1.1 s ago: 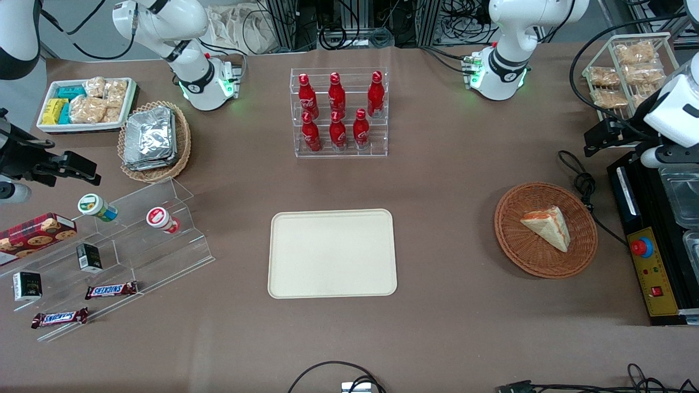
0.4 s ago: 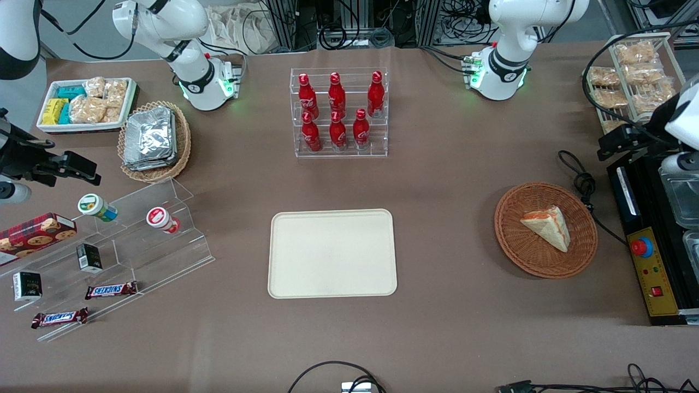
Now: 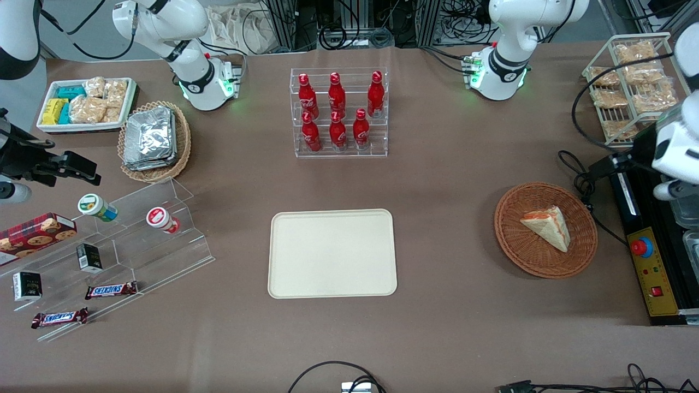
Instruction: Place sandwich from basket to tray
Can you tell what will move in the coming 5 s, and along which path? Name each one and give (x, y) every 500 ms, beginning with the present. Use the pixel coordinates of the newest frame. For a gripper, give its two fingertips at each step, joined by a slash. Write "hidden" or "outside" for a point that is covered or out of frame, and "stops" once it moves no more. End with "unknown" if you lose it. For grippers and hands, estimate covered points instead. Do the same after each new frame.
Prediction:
triangular sandwich: (548, 227) (548, 227) (548, 227) (548, 227) (548, 227) (548, 227) (548, 229) (547, 232) (527, 237) (493, 245) (460, 252)
gripper: (590, 178)/(628, 166) (566, 204)/(591, 187) (555, 211)/(573, 193) (552, 220)/(567, 201) (545, 226)/(559, 208) (541, 228)/(555, 209) (543, 224)/(549, 216) (546, 224)/(554, 220) (531, 223)/(538, 222) (502, 226)/(508, 226) (459, 231)/(466, 231)

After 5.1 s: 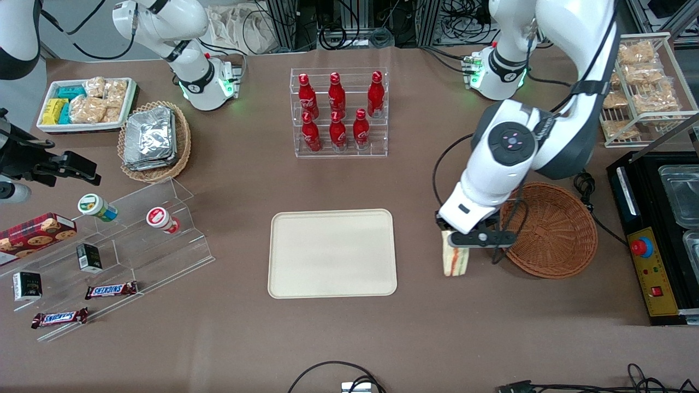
triangular sandwich: (454, 253) (414, 252) (388, 249) (372, 251) stops
gripper: (452, 233)/(459, 233) (411, 233)/(418, 233) (384, 234)/(391, 234) (370, 240)/(376, 240) (368, 240)/(373, 240) (368, 239)/(374, 240) (358, 242)/(382, 241) (358, 248)/(389, 245) (406, 250)/(440, 240) (468, 259)/(505, 243) (506, 242)/(547, 230)

